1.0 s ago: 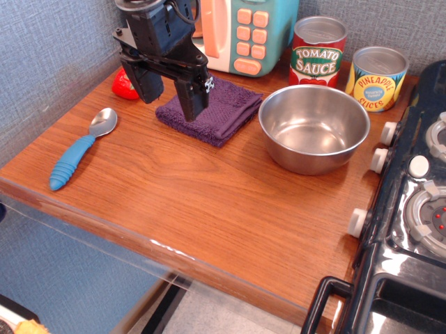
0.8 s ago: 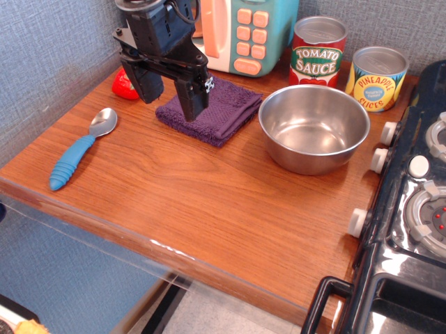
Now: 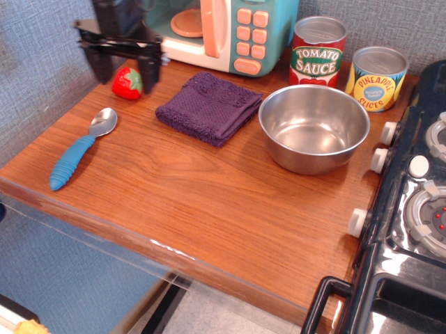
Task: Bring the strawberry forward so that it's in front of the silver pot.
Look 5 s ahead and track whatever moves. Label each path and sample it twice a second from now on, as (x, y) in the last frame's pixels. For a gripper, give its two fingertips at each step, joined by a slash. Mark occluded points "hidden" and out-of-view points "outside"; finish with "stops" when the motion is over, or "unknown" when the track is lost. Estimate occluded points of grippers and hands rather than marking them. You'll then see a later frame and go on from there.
red toy strawberry: (128, 83) (130, 83) (138, 82) (140, 85) (141, 88) (140, 68) (157, 90) (203, 166) (234, 212) (232, 212) (231, 213)
black robot gripper: (105, 81)/(148, 92) (101, 82)/(142, 85) (121, 77)/(160, 81) (121, 90)/(158, 97) (124, 95)/(158, 102) (122, 76)/(159, 83) (138, 98)/(181, 109) (182, 168)/(225, 186) (212, 211)/(254, 233) (190, 166)/(237, 186) (168, 121)/(220, 140)

